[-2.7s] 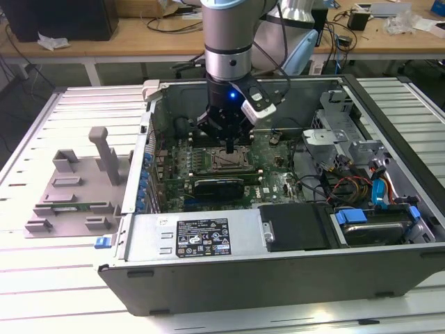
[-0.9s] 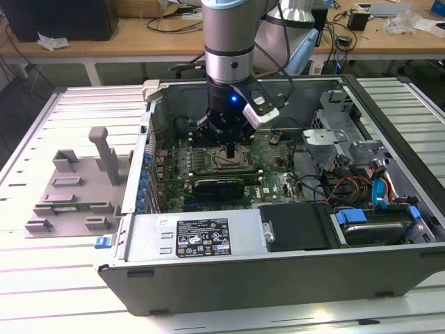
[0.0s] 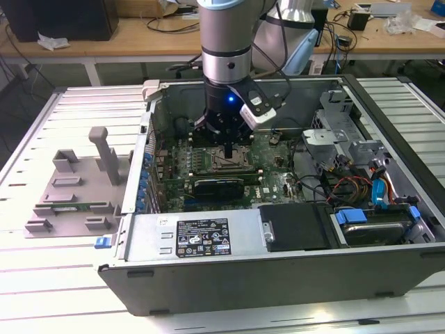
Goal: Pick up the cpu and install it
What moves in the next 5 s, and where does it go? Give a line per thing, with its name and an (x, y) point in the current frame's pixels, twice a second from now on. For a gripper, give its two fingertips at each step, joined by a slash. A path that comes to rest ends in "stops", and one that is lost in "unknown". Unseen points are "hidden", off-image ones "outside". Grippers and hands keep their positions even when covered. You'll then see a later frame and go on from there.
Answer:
gripper: (228, 156)/(228, 156) (227, 158)/(227, 158) (224, 159)/(224, 159) (223, 159)/(223, 159) (222, 160)/(221, 160) (220, 161)/(220, 161) (220, 162)/(219, 162) (220, 162)/(219, 162) (220, 164)/(220, 164) stops

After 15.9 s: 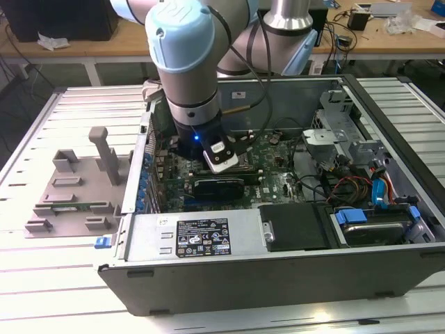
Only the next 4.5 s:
gripper: (208, 167)/(207, 167) (208, 170)/(207, 170) (216, 170)/(216, 170) (222, 168)/(222, 168) (224, 164)/(223, 164) (226, 161)/(226, 161) (227, 157)/(227, 157) (228, 156)/(227, 156) stops

